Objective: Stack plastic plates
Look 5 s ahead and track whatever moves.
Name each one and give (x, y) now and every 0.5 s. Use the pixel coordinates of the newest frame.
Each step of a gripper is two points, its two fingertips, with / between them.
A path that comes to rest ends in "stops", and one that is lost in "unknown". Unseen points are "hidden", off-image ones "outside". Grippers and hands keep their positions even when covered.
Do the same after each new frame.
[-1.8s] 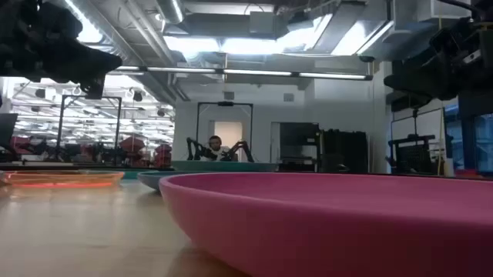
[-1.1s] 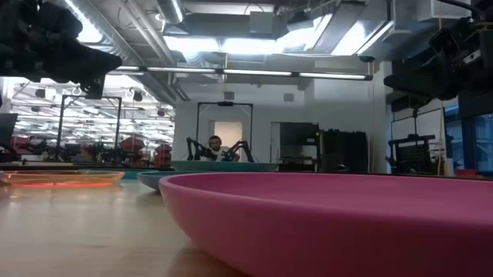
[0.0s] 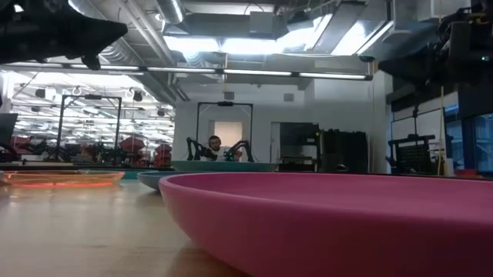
dark green plate: (224, 167) (224, 167) (224, 167) (224, 167) (224, 167) (224, 167) (224, 167) (226, 167) (214, 162) (221, 146) (235, 130)
grey-blue plate: (218, 182) (218, 182) (218, 182) (218, 182) (218, 182) (218, 182) (218, 182) (218, 182) (218, 182) (218, 182) (230, 174)
robot's left gripper: (127, 28)/(127, 28) (132, 26)/(132, 25) (151, 53)/(151, 53) (153, 56)/(153, 55) (171, 59)/(172, 54) (192, 109)/(192, 109) (197, 153)/(194, 157) (196, 168)/(193, 173) (194, 170)/(193, 172) (206, 137)/(206, 137) (202, 129)/(201, 129)
robot's right gripper: (378, 68)/(378, 68) (380, 40)/(380, 40) (351, 55)/(351, 55) (321, 61)/(321, 61) (302, 43)/(302, 43) (302, 46)/(302, 46) (302, 39)/(302, 39) stops

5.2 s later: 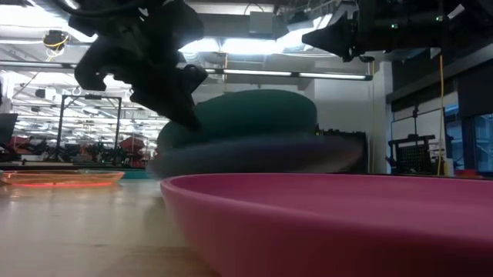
dark green plate: (237, 131) (255, 105) (244, 146) (237, 161) (238, 166) (238, 166) (238, 166) (238, 166) (238, 166) hidden (238, 166)
grey-blue plate: (254, 159) (257, 182) (239, 182) (234, 182) (236, 182) (236, 182) (236, 182) hidden hidden hidden (236, 182)
opaque pink plate: (337, 224) (337, 224) (337, 224) (337, 224) (337, 224) (337, 224) (337, 224) (309, 220) (248, 215) (244, 151) (249, 113)
robot's left gripper: (199, 129)/(198, 129) (215, 92)/(214, 92) (212, 150)/(211, 150) (208, 152)/(204, 155) (253, 109)/(255, 97) (282, 164)/(286, 155) (278, 173)/(280, 166) (279, 201)/(279, 198) (279, 192)/(279, 192) (260, 87)/(260, 87) (238, 84)/(239, 84)
robot's right gripper: (302, 40)/(302, 40) (302, 45)/(302, 45) (302, 45)/(302, 45) (302, 49)/(302, 49) (303, 51)/(303, 55) (305, 41)/(304, 51) (311, 29)/(311, 40) stops

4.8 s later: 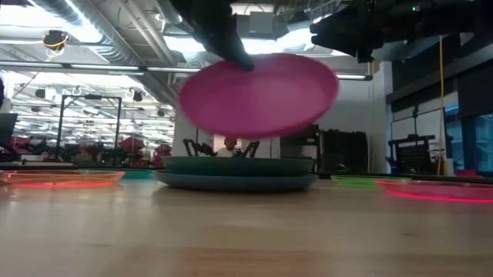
opaque pink plate: (258, 96) (236, 138) (234, 150) hidden hidden hidden hidden hidden hidden hidden hidden
off-white plate: hidden hidden hidden hidden hidden hidden (6, 171) (111, 109) (205, 79) (234, 119) (236, 152)
robot's left gripper: (251, 68)/(251, 68) (227, 120)/(227, 119) (217, 124)/(220, 123) (157, 96)/(154, 92) (15, 148)/outside outside outside (85, 102)/(84, 101) (198, 67)/(198, 67) (207, 106)/(207, 106) (207, 120)/(210, 120)

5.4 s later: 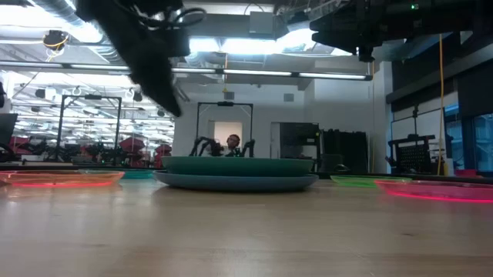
translucent orange plate: (62, 179) (62, 179) (62, 179) (70, 179) (122, 150) (185, 114) (227, 127) hidden hidden hidden hidden
robot's left gripper: (180, 116)/(181, 115) (98, 151)/(92, 152) (77, 174)/(69, 177) (72, 184)/(67, 187) (109, 153)/(109, 153) (192, 75)/(192, 75) (229, 111)/(229, 111) (231, 139)/(232, 140) (170, 128)/(169, 131) (126, 161)/(125, 166) (131, 171)/(130, 176)

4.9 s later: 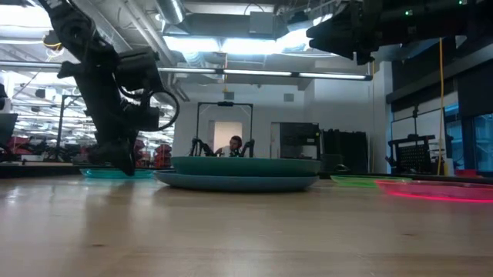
translucent turquoise plate: (119, 174) (119, 174) (162, 148) (213, 134) (236, 150) (237, 160) hidden hidden hidden hidden hidden
translucent lime green plate: (371, 182) (371, 182) (371, 182) (371, 182) (371, 182) (371, 182) (371, 182) (371, 182) (371, 182) (368, 181) (340, 165)
robot's left gripper: (133, 169)/(132, 174) (127, 178)/(126, 180) (162, 142)/(162, 142) (218, 111)/(218, 111) (229, 138)/(228, 138) (225, 118)/(223, 120) (210, 85)/(206, 80) (202, 74)/(197, 68) (204, 78)/(200, 72) stops
robot's right gripper: (307, 35)/(309, 45) (307, 32)/(309, 42) (307, 32)/(309, 42) (307, 32)/(309, 41) (307, 32)/(309, 41) (307, 33)/(309, 42) (309, 52)/(313, 58) (330, 128)/(338, 131) (335, 168)/(343, 166) (344, 183)/(348, 180) (343, 175)/(343, 175)

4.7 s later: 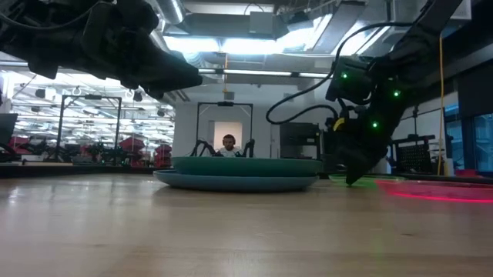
translucent lime green plate: (367, 181) (322, 155) (277, 129) (252, 126) (243, 136) hidden hidden hidden hidden hidden hidden
translucent neon pink plate: (440, 191) (440, 191) (440, 191) (440, 191) (440, 191) (440, 191) (440, 191) (440, 191) (440, 191) (427, 186) (391, 151)
robot's left gripper: (203, 81)/(199, 75) (203, 81)/(199, 75) (202, 84)/(198, 79) (201, 85)/(198, 80) (201, 86)/(198, 80) (201, 86)/(198, 80) (196, 80)/(189, 72) (190, 67)/(180, 58) (191, 69)/(183, 60) stops
robot's right gripper: (349, 182)/(349, 181) (327, 159)/(327, 159) (272, 107)/(272, 107) (240, 108)/(240, 108) (241, 124)/(241, 124) (241, 123)/(245, 123) (302, 97)/(300, 101) (425, 170)/(417, 167) (436, 198)/(430, 191) (429, 194)/(429, 193) (392, 139)/(392, 138)

